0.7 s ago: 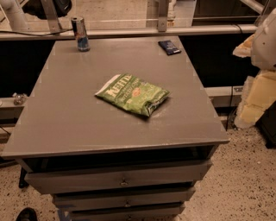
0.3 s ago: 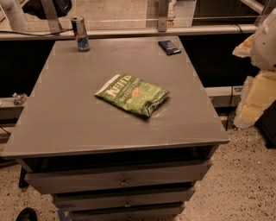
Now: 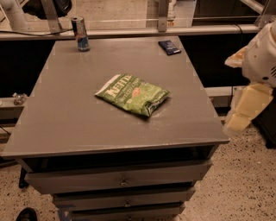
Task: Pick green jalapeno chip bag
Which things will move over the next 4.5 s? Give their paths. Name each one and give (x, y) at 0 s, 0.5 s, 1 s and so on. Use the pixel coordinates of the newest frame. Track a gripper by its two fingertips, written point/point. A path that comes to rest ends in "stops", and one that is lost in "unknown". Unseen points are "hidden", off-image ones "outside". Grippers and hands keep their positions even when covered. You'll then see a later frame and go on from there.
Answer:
green jalapeno chip bag: (132, 95) (132, 95) (132, 95) (132, 93) (131, 90) (130, 88) (128, 85) (128, 83) (130, 80) (132, 79)
robot gripper: (227, 132)/(226, 63) (193, 137)/(200, 79) (171, 133)/(183, 82) (156, 123)/(172, 81) (145, 114)/(162, 83) (148, 107)/(159, 85) (151, 100)/(157, 87) (153, 93)/(155, 86) (153, 87)/(155, 81) (154, 82)/(155, 77)

